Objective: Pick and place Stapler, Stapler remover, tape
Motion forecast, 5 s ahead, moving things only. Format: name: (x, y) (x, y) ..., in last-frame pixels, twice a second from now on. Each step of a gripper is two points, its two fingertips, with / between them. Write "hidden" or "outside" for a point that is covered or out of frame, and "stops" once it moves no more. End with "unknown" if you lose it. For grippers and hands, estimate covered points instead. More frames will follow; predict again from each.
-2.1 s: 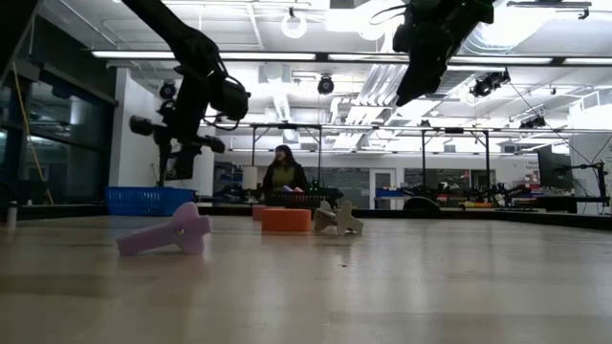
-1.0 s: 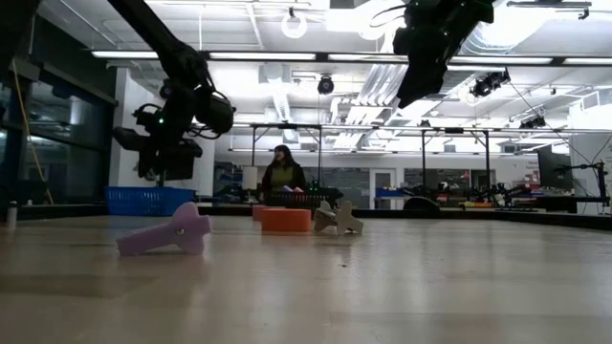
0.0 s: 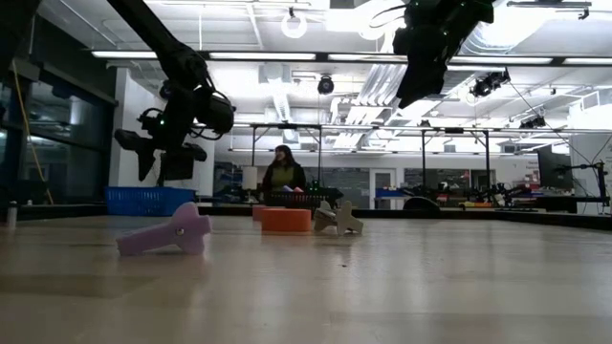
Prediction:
blue plastic basket: (150, 201) (154, 201) (164, 201) (170, 202) stops
robot's left gripper: (140, 179)/(158, 181) (167, 185)/(187, 188) (172, 184)/(192, 188) (190, 169)/(209, 172) (249, 167)/(263, 164) (270, 162)/(273, 163) (276, 195)/(276, 196) (272, 202)/(272, 205) (265, 215)/(263, 220) (263, 216)/(262, 218) (269, 202)/(269, 202)

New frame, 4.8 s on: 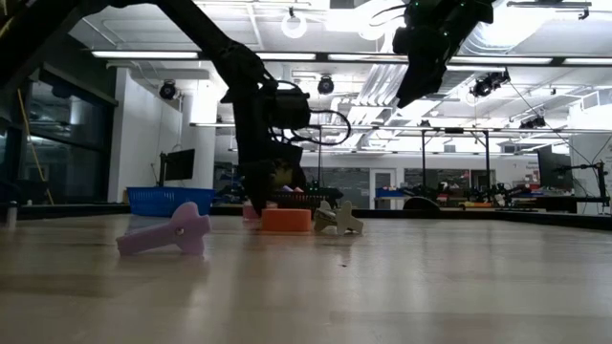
black plastic basket: (300, 204) (300, 204) (300, 204) (300, 204) (300, 204) (292, 204) (280, 204) (278, 204) (273, 204) (265, 204) (265, 204)
pink tape roll: (260, 210) (281, 198) (302, 185) (322, 173) (321, 178) (307, 185) (292, 188) (291, 191) (290, 193) hidden hidden
robot's left gripper: (262, 215)/(262, 216) (310, 166)/(311, 166) (330, 158)/(332, 157) (333, 169)/(335, 167) (330, 176)/(333, 174) (318, 183)/(321, 182) (302, 180)/(304, 179) (314, 181)/(317, 181) (296, 194)/(299, 194) (287, 196)/(294, 197) (284, 166)/(302, 167)

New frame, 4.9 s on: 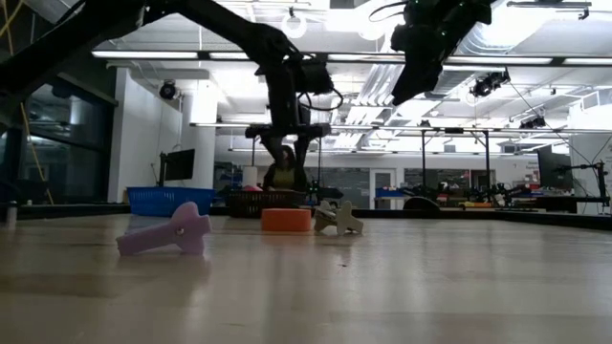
orange tape roll: (286, 220) (286, 220) (286, 220) (286, 220) (286, 220) (287, 215) (290, 208) (293, 180) (286, 174) (281, 176) (282, 180)
robot's left gripper: (282, 170)/(299, 171) (279, 157)/(297, 157) (267, 163)/(288, 164) (265, 185)/(289, 185) (255, 209)/(281, 209) (260, 220)/(277, 220) (272, 212)/(276, 212) (282, 174)/(285, 175) (278, 176)/(280, 176) (266, 179)/(269, 179) (267, 183)/(270, 183)

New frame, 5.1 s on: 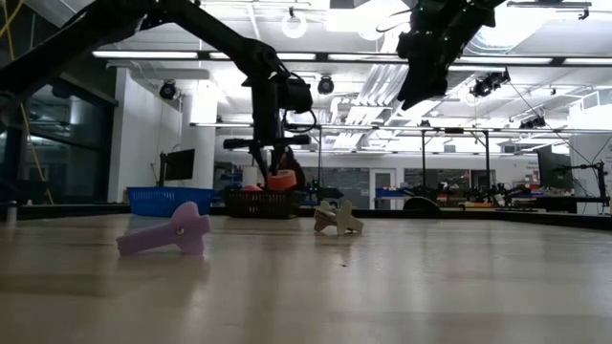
robot's left gripper: (267, 183)/(270, 183) (266, 188)/(269, 188) (261, 188)/(275, 188) (261, 172)/(276, 171) (281, 167)/(293, 165) (293, 164)/(312, 159) (309, 158)/(331, 149) (320, 176)/(346, 167) (324, 197)/(353, 185) (325, 205)/(360, 190) (324, 204)/(357, 195)
robot's right gripper: (399, 101)/(403, 109) (399, 101)/(403, 109) (400, 101)/(404, 110) (402, 102)/(405, 110) (402, 102)/(405, 111) (403, 102)/(406, 111) (408, 104)/(410, 113) stops

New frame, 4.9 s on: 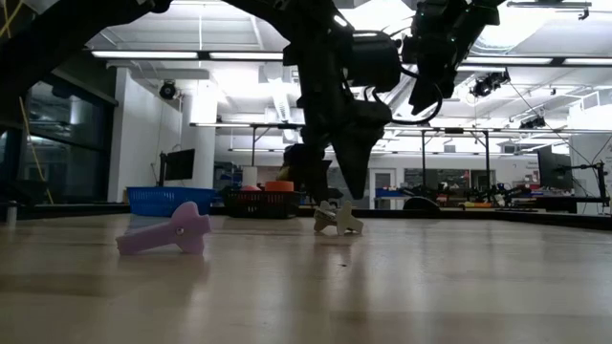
beige staple remover: (338, 219) (330, 219) (328, 219) (326, 218) (324, 218) (321, 219) (320, 219) (313, 218) (305, 216) (286, 200) (266, 171)
robot's left gripper: (324, 204)/(358, 195) (320, 226)/(353, 219) (310, 227)/(330, 223) (307, 227)/(317, 228) (308, 227)/(312, 228) (308, 220)/(306, 230) (324, 221)/(308, 230) (317, 223)/(308, 227) (307, 223)/(304, 225) (281, 207)/(281, 210) (257, 170)/(260, 173)

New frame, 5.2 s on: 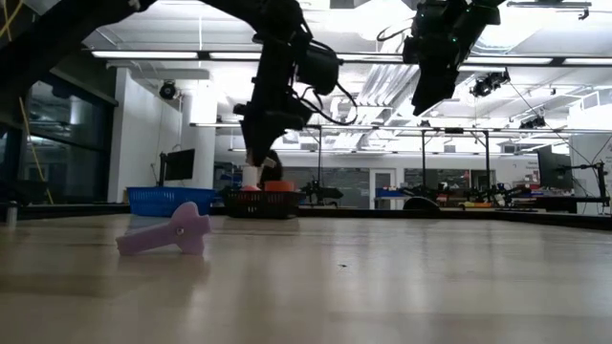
beige staple remover: (260, 159) (237, 146) (213, 158) (189, 170) (177, 179) (173, 184) (172, 189) hidden hidden hidden hidden
robot's left gripper: (251, 162)/(255, 164) (228, 149)/(233, 153) (194, 162)/(199, 166) (178, 179)/(186, 182) (168, 177)/(177, 181) (155, 184)/(165, 188) (160, 186)/(173, 190) (162, 181)/(175, 186) (163, 175)/(189, 184) (199, 162)/(222, 167) (205, 154)/(220, 152)

